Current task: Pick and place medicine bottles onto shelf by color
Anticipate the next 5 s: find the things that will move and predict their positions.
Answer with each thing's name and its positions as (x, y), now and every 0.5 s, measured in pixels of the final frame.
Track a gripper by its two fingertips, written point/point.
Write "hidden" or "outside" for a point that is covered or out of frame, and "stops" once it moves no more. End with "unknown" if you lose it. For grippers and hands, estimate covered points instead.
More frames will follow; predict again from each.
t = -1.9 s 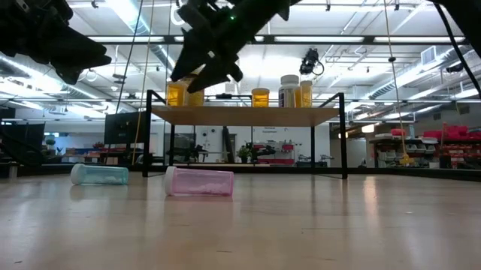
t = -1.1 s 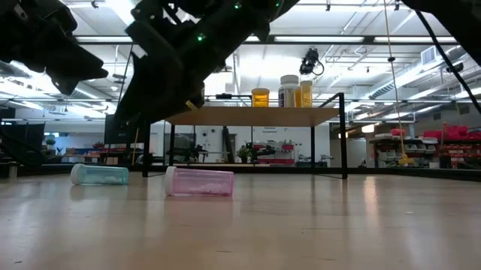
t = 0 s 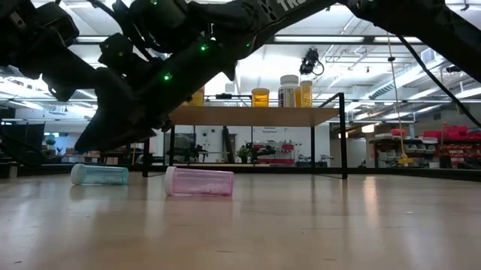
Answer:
teal pill bottle with white cap: (100, 175) (100, 175) (100, 175) (100, 175) (100, 175) (109, 171) (135, 128) (140, 84) (131, 50) (125, 37) (124, 33)
robot's left gripper: (104, 85)/(99, 76) (104, 87)/(99, 79) (104, 87)/(99, 79) (104, 88)/(99, 79) (104, 87)/(99, 79) (104, 87)/(99, 78) (104, 86)/(100, 77) (104, 88)/(99, 79) (112, 65)/(107, 54) (115, 68)/(110, 59) (120, 49)/(115, 38)
robot's right gripper: (77, 149)/(98, 151) (76, 165)/(98, 163) (78, 171)/(99, 170) (85, 175)/(104, 173) (97, 180)/(110, 178) (104, 177)/(113, 176) (135, 131)/(143, 132) (141, 89)/(148, 91) (128, 51)/(136, 56) (124, 38)/(132, 44) (122, 34)/(130, 41)

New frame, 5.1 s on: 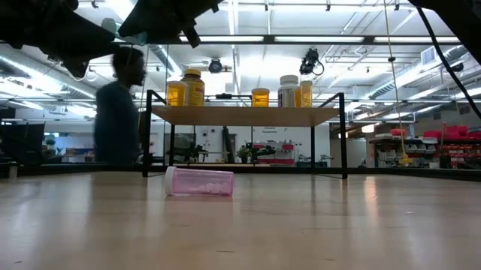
teal pill bottle with white cap: (124, 32) (128, 38) (126, 36) (124, 33) (121, 32) (117, 32) (121, 37) (131, 40) (152, 42) (166, 33) (188, 42)
robot's left gripper: (120, 48)/(115, 38) (120, 46)/(114, 36) (119, 46)/(114, 35) (119, 44)/(113, 32) (120, 28)/(112, 15) (123, 33)/(116, 21) (122, 37)/(116, 25) (120, 32)/(115, 21) (114, 64)/(109, 53) (111, 73)/(107, 63) (109, 80)/(105, 69)
robot's right gripper: (121, 34)/(130, 41) (124, 39)/(131, 45) (120, 35)/(128, 43) (116, 30)/(125, 40) (106, 33)/(116, 43) (106, 35)/(116, 44) (117, 47)/(125, 54) (126, 49)/(134, 54) (146, 50)/(153, 55) (157, 39)/(163, 45) (185, 49)/(189, 55)

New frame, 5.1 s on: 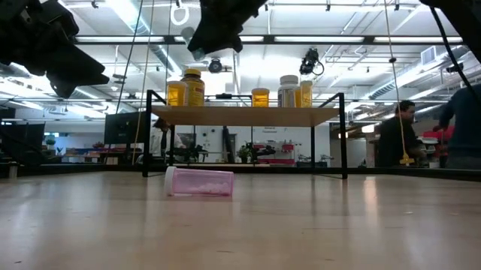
teal pill bottle with white cap: (193, 44) (236, 34) (244, 46) (252, 58) (256, 65) (253, 60) (244, 76) (222, 82) (209, 83) (203, 89) (197, 99)
slim amber pill bottle: (306, 94) (306, 94) (310, 94) (313, 94) stops
robot's right gripper: (189, 49)/(193, 54) (228, 37)/(232, 44) (249, 60)/(254, 65) (249, 75)/(256, 78) (248, 71)/(255, 75) (246, 67)/(254, 70) (234, 83)/(243, 85) (216, 89)/(224, 92) (201, 88)/(207, 92) (196, 84)/(202, 87) (194, 92)/(200, 96)

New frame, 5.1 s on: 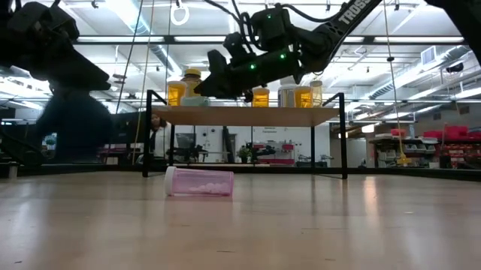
robot's left gripper: (111, 86)/(109, 78) (111, 88)/(109, 80) (110, 89)/(108, 80) (112, 85)/(109, 75) (125, 24)/(127, 14) (127, 39)/(131, 33) (125, 31)/(130, 25) (125, 38)/(130, 32) stops
robot's right gripper: (194, 90)/(200, 93) (196, 90)/(203, 94) (199, 67)/(206, 72) (191, 84)/(199, 88) (192, 86)/(199, 89) (191, 87)/(199, 90) (193, 90)/(200, 93) (193, 103)/(201, 105) (191, 101)/(200, 103) stops

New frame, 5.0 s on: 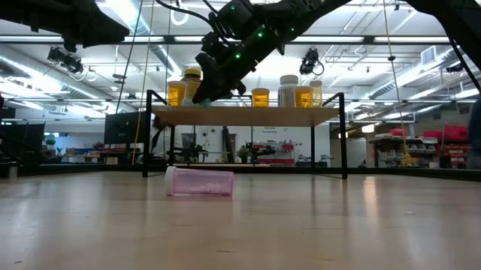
teal pill bottle with white cap: (196, 103) (199, 93) (202, 84) (186, 27) hidden hidden hidden hidden hidden hidden hidden
robot's left gripper: (126, 38)/(130, 32) (126, 37)/(130, 32) (126, 38)/(130, 32) (129, 35)/(131, 28) (139, 3)/outside outside stops
robot's right gripper: (193, 101)/(198, 103) (197, 97)/(202, 99) (198, 79)/(203, 83) (183, 16)/(187, 24) outside outside outside outside outside outside outside

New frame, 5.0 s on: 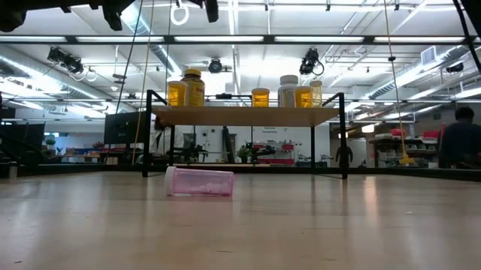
teal pill bottle with white cap: hidden hidden hidden hidden (100, 171) (97, 175) (97, 175) (97, 175) (94, 175) (89, 175) (85, 175)
robot's left gripper: outside outside outside outside outside (142, 31)/(140, 22) (111, 112)/(98, 112) (107, 155)/(72, 166) (107, 163)/(71, 170) (103, 181)/(74, 188) (99, 182)/(74, 188)
robot's right gripper: outside outside outside outside (151, 3)/(155, 12) (181, 67)/(185, 78) (213, 113)/(213, 122) (232, 144)/(231, 153) (221, 135)/(221, 145) (218, 129)/(216, 140) (218, 127)/(218, 139)

